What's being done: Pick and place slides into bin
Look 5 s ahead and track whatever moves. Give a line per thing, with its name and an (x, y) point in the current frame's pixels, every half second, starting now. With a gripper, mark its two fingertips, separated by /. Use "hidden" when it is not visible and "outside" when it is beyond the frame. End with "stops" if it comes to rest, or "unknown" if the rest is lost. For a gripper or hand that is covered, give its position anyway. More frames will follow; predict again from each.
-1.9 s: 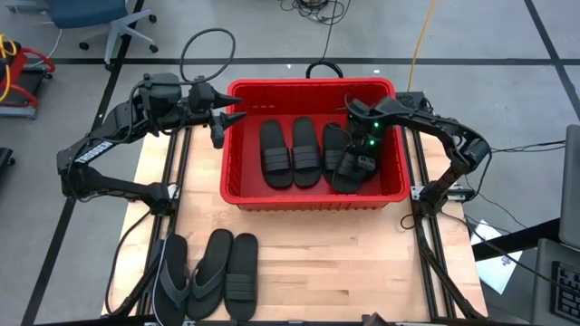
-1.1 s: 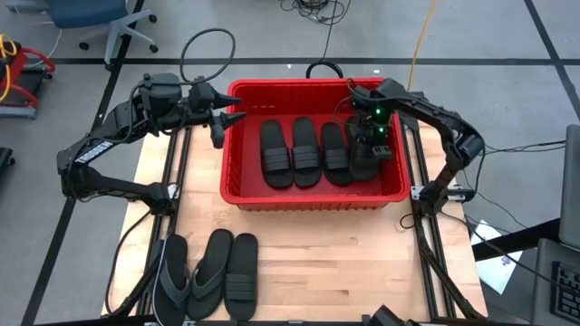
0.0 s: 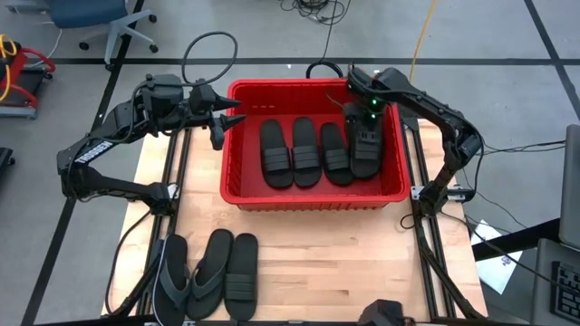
robot's left gripper: (240, 103)/(245, 116) (240, 103)/(245, 116) (240, 104)/(245, 116) (240, 104)/(245, 116) (240, 104)/(245, 116) (240, 104)/(245, 116) (240, 104)/(245, 116) (237, 103)/(242, 116) (217, 155)/(217, 158) (214, 201)/(214, 201) (240, 242)/(239, 243)
robot's right gripper: (360, 139)/(361, 127) (358, 108)/(358, 108) (363, 118)/(363, 118) (356, 129)/(356, 129) (345, 135)/(345, 135) (349, 157)/(349, 157) (351, 156)/(351, 156) (332, 122)/(332, 122) (350, 139)/(350, 139) (367, 147)/(367, 147) (382, 178)/(382, 178)

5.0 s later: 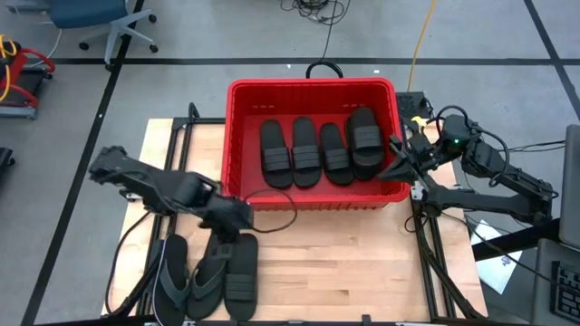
black slide sandal: (241, 277) (241, 277) (241, 277) (241, 277) (244, 278) (252, 269) (261, 241) (281, 171) (299, 130) (317, 116) (335, 102)
robot's left gripper: (240, 241)/(240, 243) (242, 268)/(242, 272) (240, 264)/(236, 282) (246, 272)/(242, 288) (245, 284)/(244, 291) (252, 303)/(252, 303) (256, 273)/(256, 273) (283, 184)/(283, 184) (295, 136)/(295, 136) (320, 141)/(320, 141) (337, 105)/(337, 105)
robot's right gripper: (380, 177)/(380, 177) (385, 182)/(385, 182) (383, 175)/(383, 175) (383, 175)/(383, 175) (383, 176)/(383, 176) (383, 176)/(383, 176) (384, 178)/(384, 178) (373, 179)/(373, 179) (381, 155)/(381, 155) (378, 153)/(378, 153) (365, 127)/(365, 126)

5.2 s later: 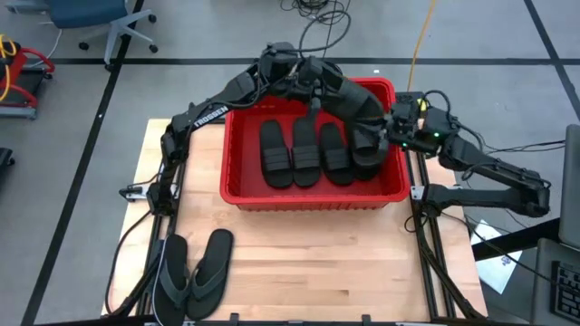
black slide sandal: (343, 96) (340, 87) (342, 85) (343, 84) (340, 80) (338, 77) (342, 78) (345, 76) (339, 88) (331, 114) (329, 119)
robot's left gripper: (344, 98)/(344, 98) (344, 97)/(344, 97) (343, 98)/(343, 98) (343, 94)/(343, 94) (341, 96)/(341, 96) (340, 100)/(340, 100) (335, 94)/(335, 99) (340, 94)/(341, 100) (334, 102)/(334, 102) (315, 126)/(315, 126) (319, 131)/(319, 131)
robot's right gripper: (355, 122)/(356, 119) (348, 110)/(353, 102) (355, 103)/(359, 98) (354, 101)/(360, 94) (347, 93)/(353, 85) (347, 90)/(347, 90) (361, 85)/(361, 85) (364, 79)/(364, 79) (359, 85)/(359, 85) (377, 102)/(381, 94) (369, 126)/(373, 115)

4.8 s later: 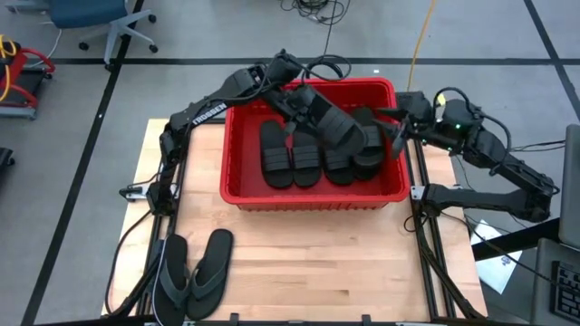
black slide sandal: (332, 122) (325, 114) (321, 108) (321, 107) (321, 106) (321, 107) (322, 109) (330, 126) (335, 138) (338, 137) (339, 142)
robot's left gripper: (320, 135)/(320, 135) (315, 121)/(315, 121) (317, 110)/(317, 110) (316, 109)/(316, 109) (316, 110)/(316, 110) (315, 111)/(315, 111) (317, 106)/(317, 106) (311, 93)/(311, 94) (313, 110)/(313, 110) (312, 125)/(312, 126) (310, 126)/(309, 127)
robot's right gripper: (371, 118)/(376, 109) (366, 134)/(369, 121) (359, 111)/(363, 99) (357, 110)/(363, 97) (354, 116)/(357, 105) (349, 121)/(350, 115) (352, 122)/(352, 119) (357, 136)/(357, 134) (355, 142)/(355, 140) (350, 144)/(351, 142) (350, 149)/(351, 147)

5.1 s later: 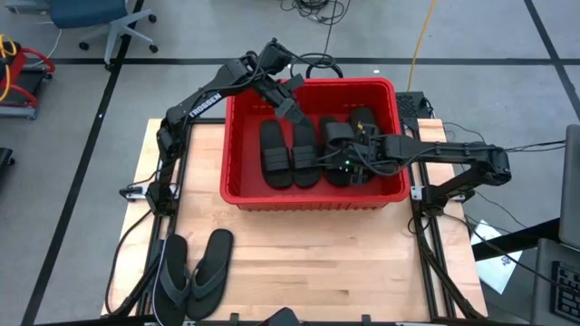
black slide sandal: (339, 144) (334, 154) (334, 158) (334, 158) (334, 158) (334, 158) (334, 158) (336, 154) (338, 149) stops
robot's left gripper: (310, 126)/(309, 127) (309, 127)/(309, 128) (309, 127)/(309, 128) (309, 127)/(309, 128) (306, 119)/(304, 122) (293, 104)/(291, 109) (290, 107)/(288, 112) (290, 107)/(288, 112) (290, 107)/(288, 112) (290, 107)/(288, 112) (285, 117)/(283, 121)
robot's right gripper: (350, 153)/(350, 151) (349, 170)/(350, 160) (351, 176)/(352, 165) (349, 166)/(348, 158) (343, 163)/(340, 154) (337, 162)/(335, 154) (338, 165)/(337, 161) (337, 157)/(337, 157) (346, 147)/(346, 147) (346, 145)/(346, 140) (340, 116)/(343, 109)

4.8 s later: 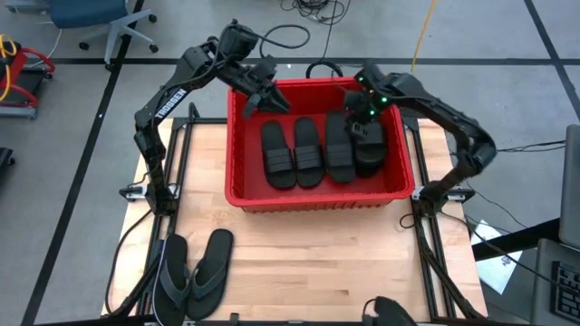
robot's left gripper: (289, 109)/(287, 114) (285, 123)/(284, 125) (269, 150)/(269, 150) (303, 175)/(303, 175) (271, 170)/(271, 170) (225, 217)/(225, 217) (201, 269)/(201, 269) (206, 274)/(206, 276) (215, 273)/(216, 282) stops
robot's right gripper: (343, 130)/(345, 122) (340, 120)/(340, 119) (364, 181)/(364, 181) (375, 206)/(375, 206) (371, 203)/(371, 203) (358, 184)/(358, 184) (350, 188)/(350, 188) (356, 195)/(356, 195) (357, 204)/(357, 204) stops

